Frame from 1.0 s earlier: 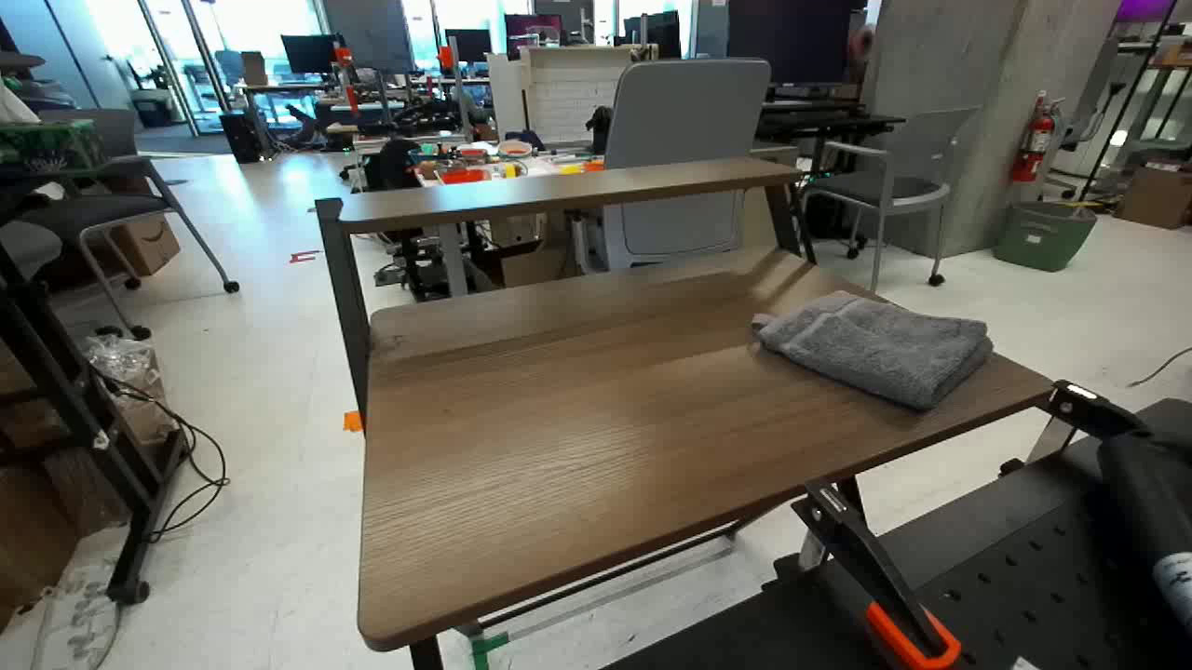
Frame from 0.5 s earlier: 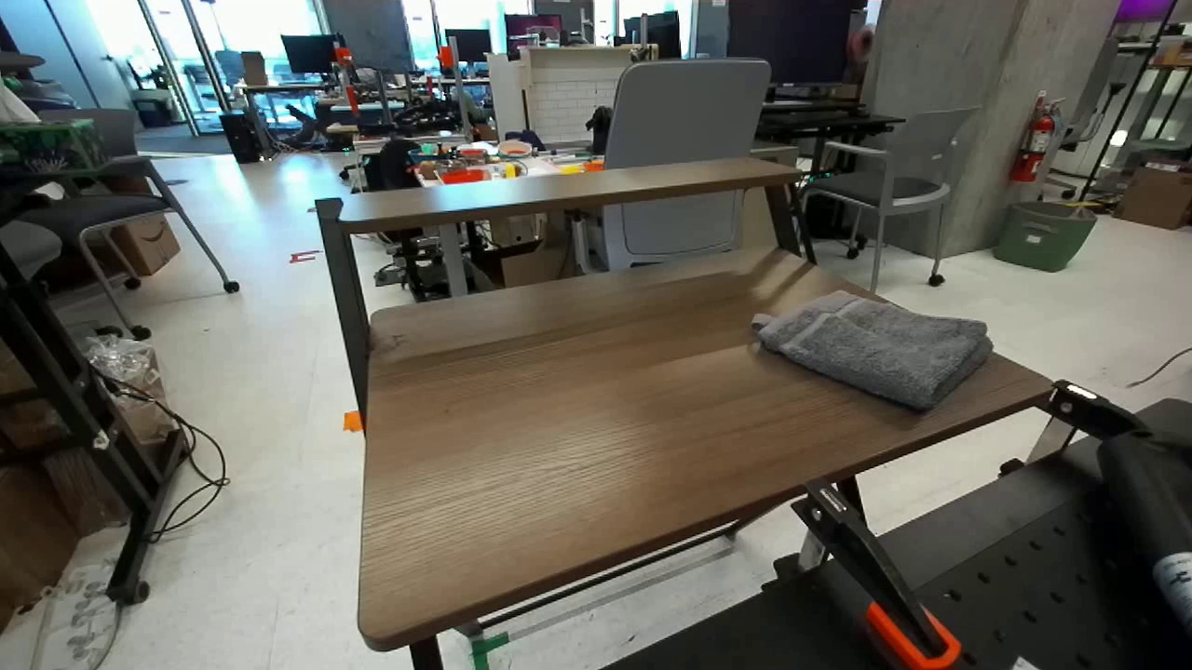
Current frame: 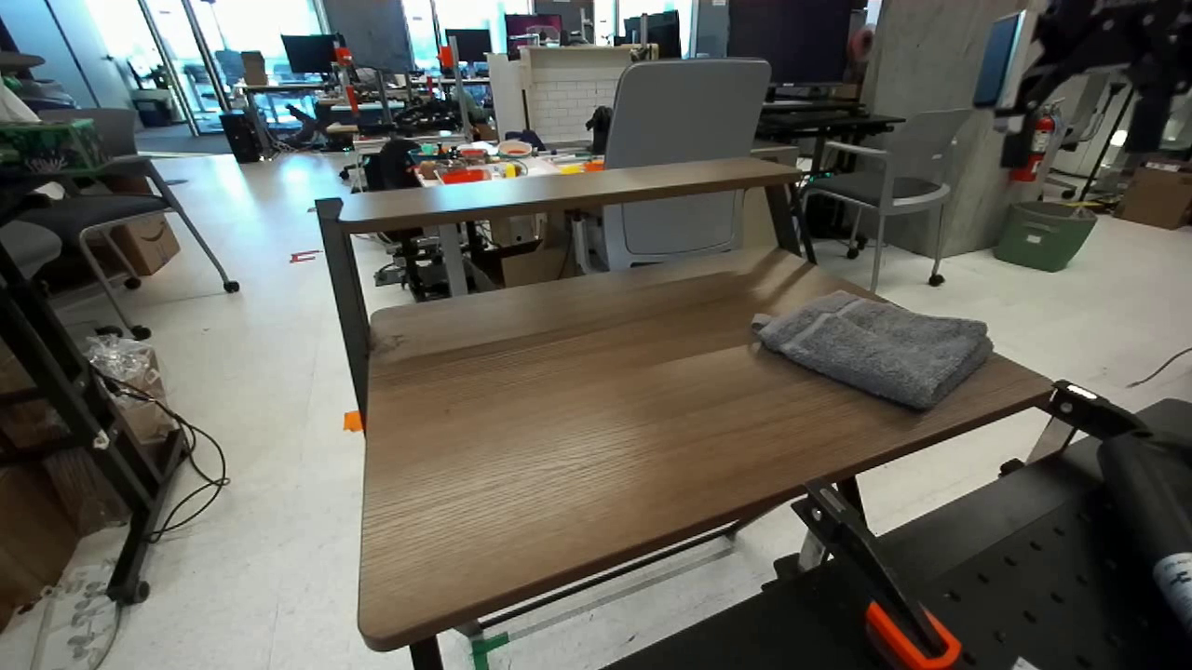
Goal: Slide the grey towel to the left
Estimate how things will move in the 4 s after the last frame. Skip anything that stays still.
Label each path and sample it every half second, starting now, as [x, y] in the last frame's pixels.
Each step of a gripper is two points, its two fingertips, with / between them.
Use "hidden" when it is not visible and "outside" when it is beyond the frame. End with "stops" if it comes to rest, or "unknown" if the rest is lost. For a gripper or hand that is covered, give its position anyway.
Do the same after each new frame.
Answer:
grey towel: [877, 348] [877, 348] [876, 347] [874, 347] [846, 343] [777, 335] [708, 328] [654, 330] [635, 331]
gripper: [1139, 151]/[1022, 167] [995, 242]/[899, 249] [959, 292]/[870, 297] [946, 329]/[860, 334] [907, 340]/[828, 345] [835, 328]/[762, 336] [754, 330]/[685, 343] [703, 345]/[635, 362] [683, 338]/[615, 356]

